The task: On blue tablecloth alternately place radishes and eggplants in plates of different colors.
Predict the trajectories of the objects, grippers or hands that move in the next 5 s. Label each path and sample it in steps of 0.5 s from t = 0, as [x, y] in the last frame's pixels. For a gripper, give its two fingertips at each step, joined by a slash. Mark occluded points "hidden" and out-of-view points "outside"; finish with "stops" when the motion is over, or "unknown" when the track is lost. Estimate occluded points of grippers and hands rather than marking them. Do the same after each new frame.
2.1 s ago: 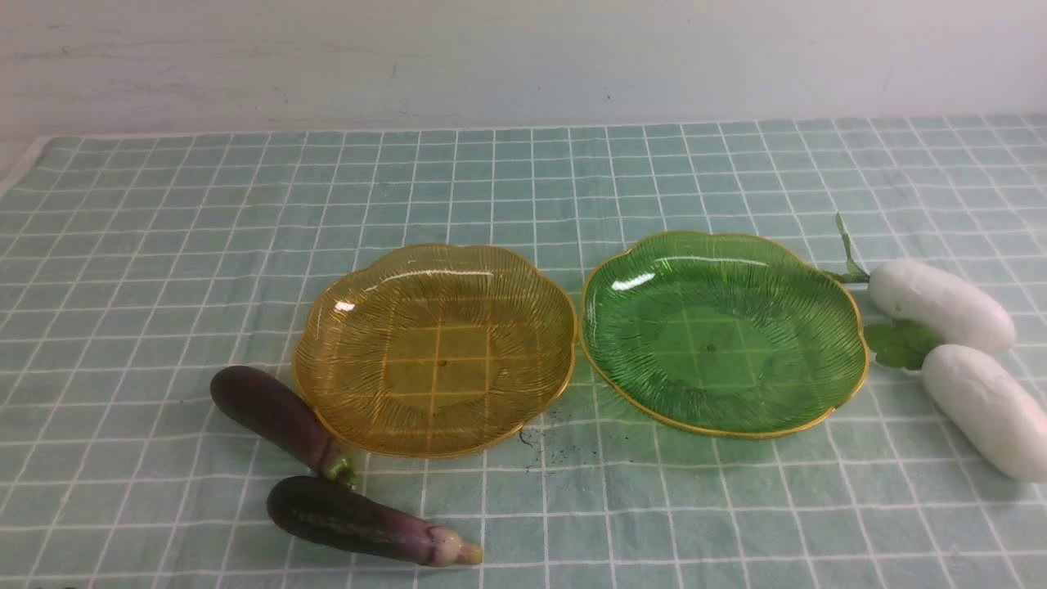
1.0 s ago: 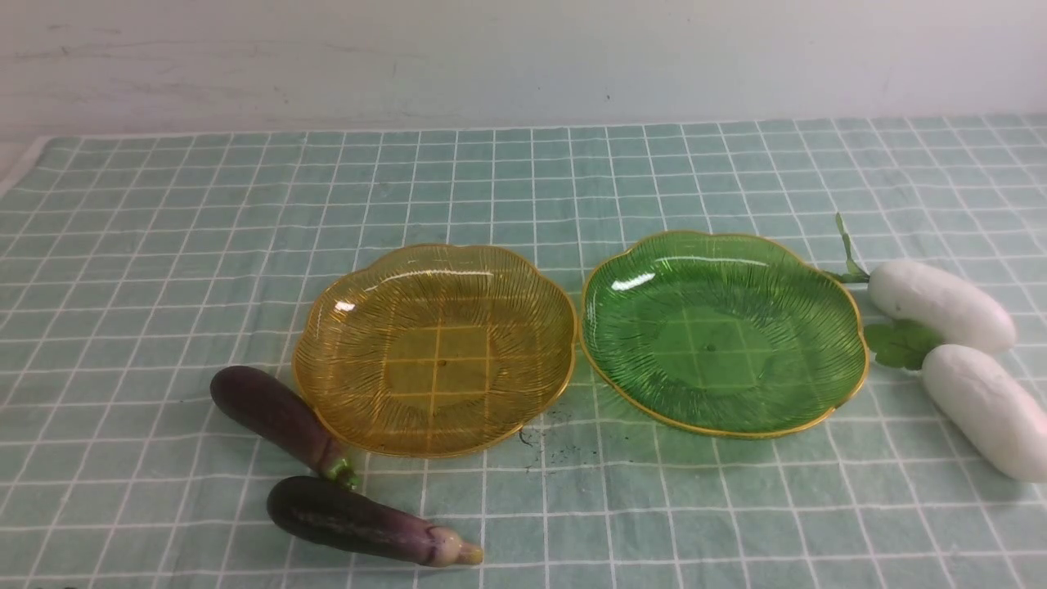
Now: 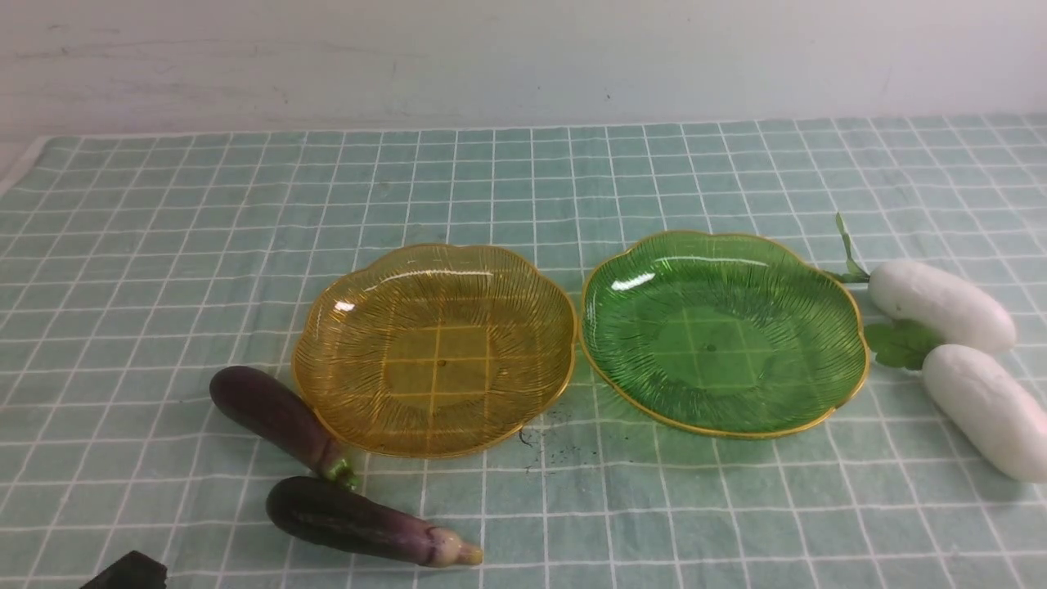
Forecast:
white radish with green leaves: [986, 407] [986, 407] [986, 407] [987, 407] [988, 406] [959, 328] [833, 290] [753, 312] [741, 329] stops
white radish with green leaves: [939, 303] [939, 303] [939, 303] [940, 302] [940, 301] [943, 302] [944, 303] [944, 303] [944, 303] [946, 297] [950, 281]
robot's left gripper: [149, 571]/[148, 561] [145, 493]/[146, 493] outside outside stops
robot's right gripper: outside outside outside [964, 397]/outside [962, 433]/[1042, 421] [1012, 363]/outside [768, 293]/[820, 283] [740, 339]/[800, 327] [798, 280]/[862, 250] [908, 314]/[978, 292] [926, 334]/[988, 300]

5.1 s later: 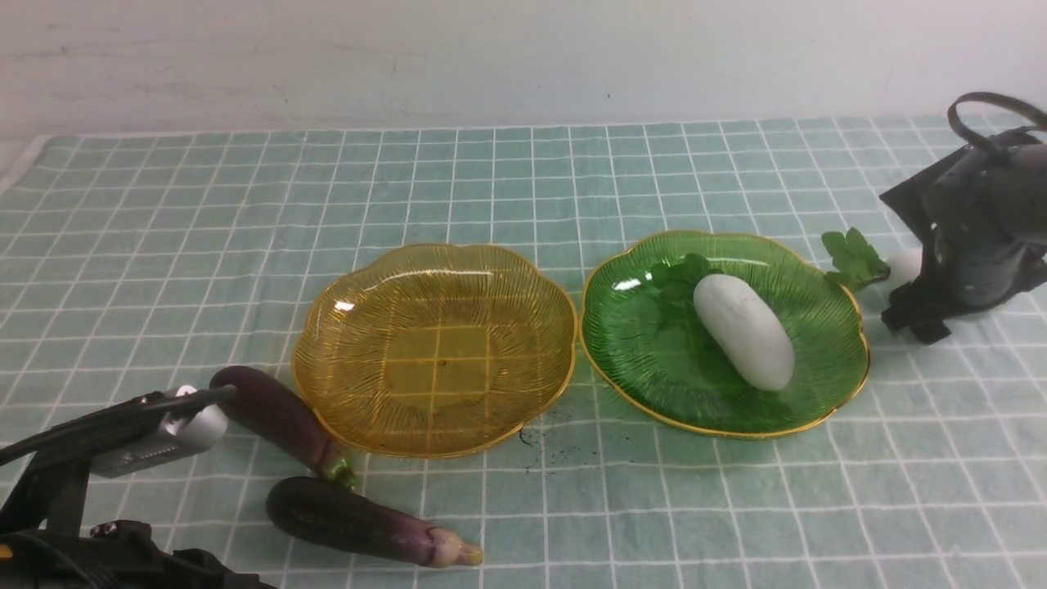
white radish with green leaves: [950, 278] [955, 282] [959, 294] [959, 294] [959, 296] [953, 250] [936, 126] [826, 216] [717, 306] [689, 324] [685, 324]
robot's left gripper: outside outside outside outside outside outside outside outside [263, 581]/[266, 581] [231, 546]/[259, 541] [243, 520]/[287, 481]
robot's right gripper: [932, 330]/[994, 295] [952, 247]/[1018, 221] [1013, 251]/[1013, 251] [957, 241]/[980, 261] [942, 256]/[984, 310] [924, 293]/[968, 341] [899, 113]/[937, 151] [659, 169]/[711, 163] [654, 332]/[706, 305] [652, 221]/[720, 201] [773, 320]/[830, 303]

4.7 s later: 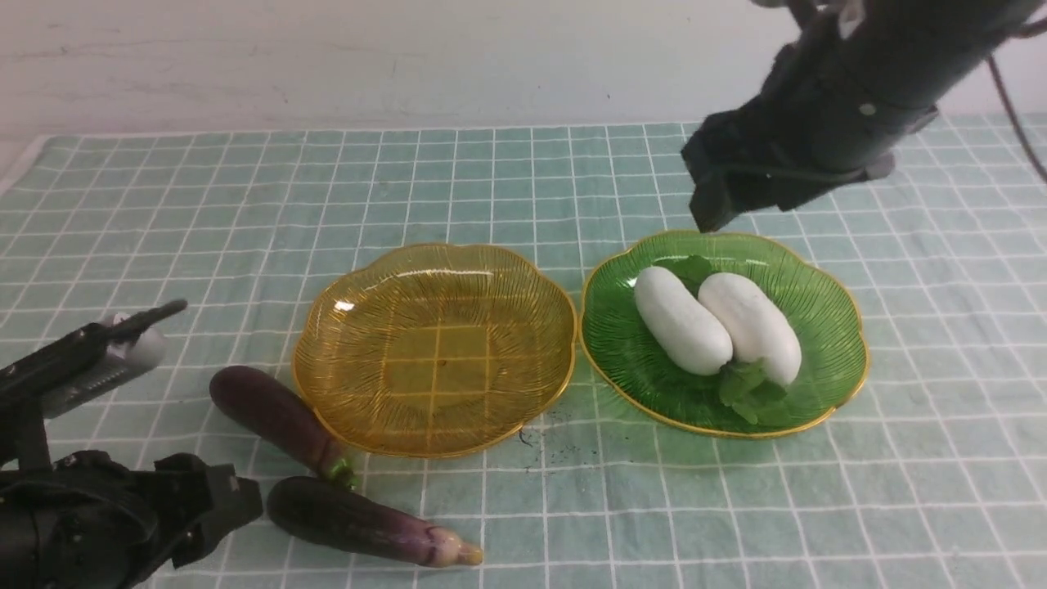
purple eggplant with pale stem: [366, 524] [366, 524] [367, 521] [361, 522] [340, 543] [341, 343] [399, 301] [439, 332] [442, 342] stops
robot's left gripper: [214, 516]/[256, 499] [271, 521]/[303, 470] [276, 525]/[294, 470] [299, 508]/[315, 470] [308, 502]/[334, 472] [259, 237]/[288, 210] [377, 229]/[401, 205] [370, 260]/[394, 222] [96, 323]/[96, 322] [187, 332]/[231, 302] [212, 406]/[266, 362]
robot's right gripper: [708, 220]/[774, 202] [800, 359]/[856, 338] [801, 366]/[856, 345] [801, 366]/[856, 345] [808, 364]/[863, 342] [809, 364]/[864, 341] [810, 363]/[865, 341] [818, 361]/[874, 337] [831, 422]/[885, 397] [821, 412]/[875, 387] [822, 413]/[875, 388]

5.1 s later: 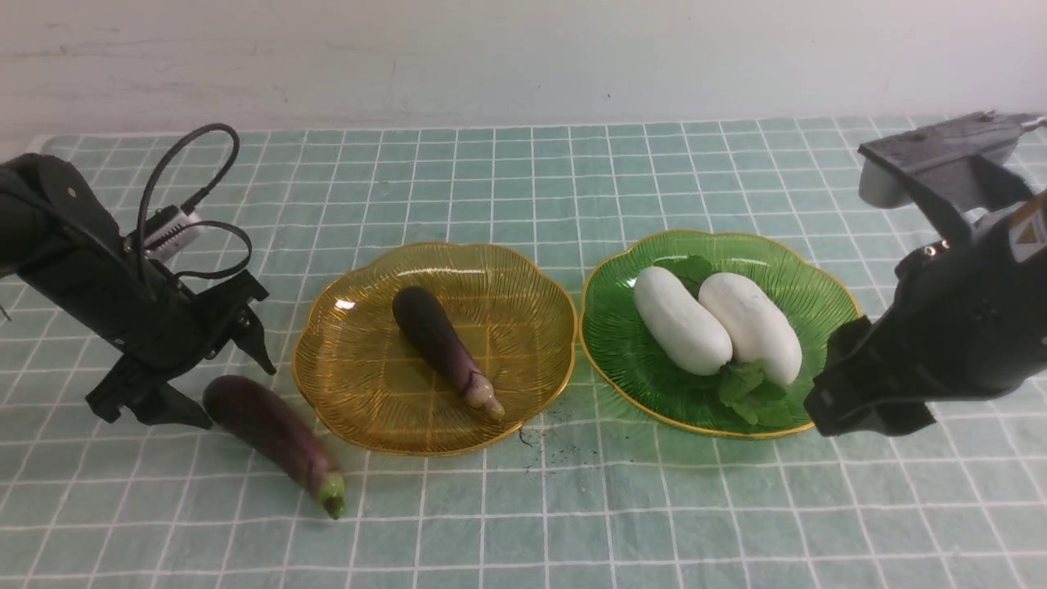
purple eggplant with green stem: [277, 438] [231, 473] [276, 437] [343, 384] [399, 364] [380, 378] [389, 371] stops
robot's left gripper: [216, 414]/[269, 370] [207, 437]/[251, 411] [160, 288]/[212, 267] [330, 298]/[372, 278] [337, 307]/[386, 281] [343, 311]/[383, 294] [363, 296]/[363, 296] [360, 286]/[360, 286] [338, 232]/[338, 232] [126, 124]/[126, 124] [68, 457]/[68, 457]
robot's right gripper: [821, 413]/[875, 388] [821, 413]/[874, 388] [817, 422]/[870, 397] [883, 404]/[895, 397] outside outside outside outside outside outside outside

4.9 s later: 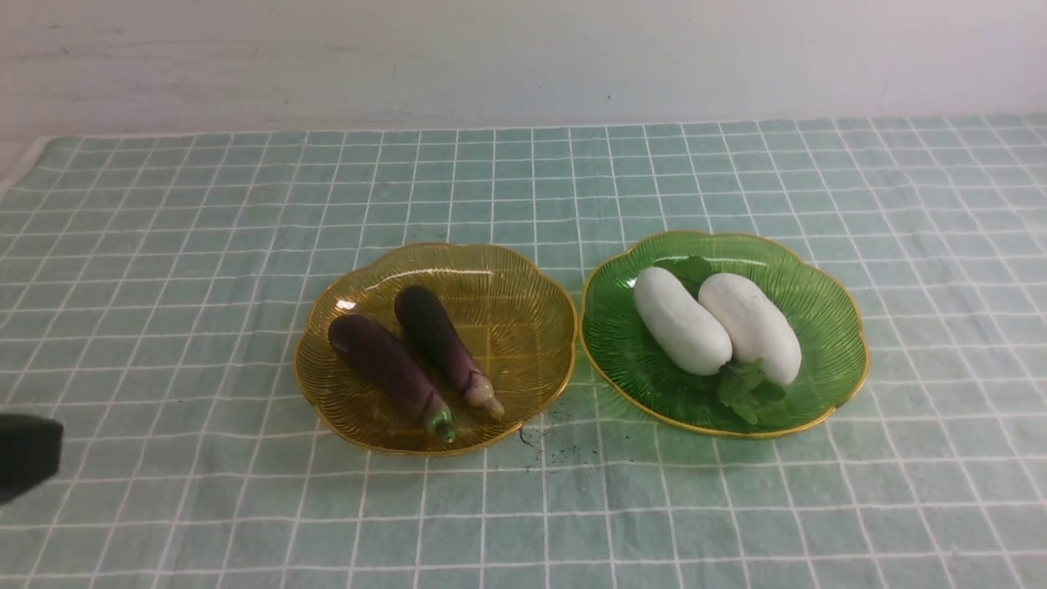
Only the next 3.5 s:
robot's left gripper: [42, 438]/[42, 438] [89, 508]/[89, 508] [117, 556]/[117, 556] outside outside stops

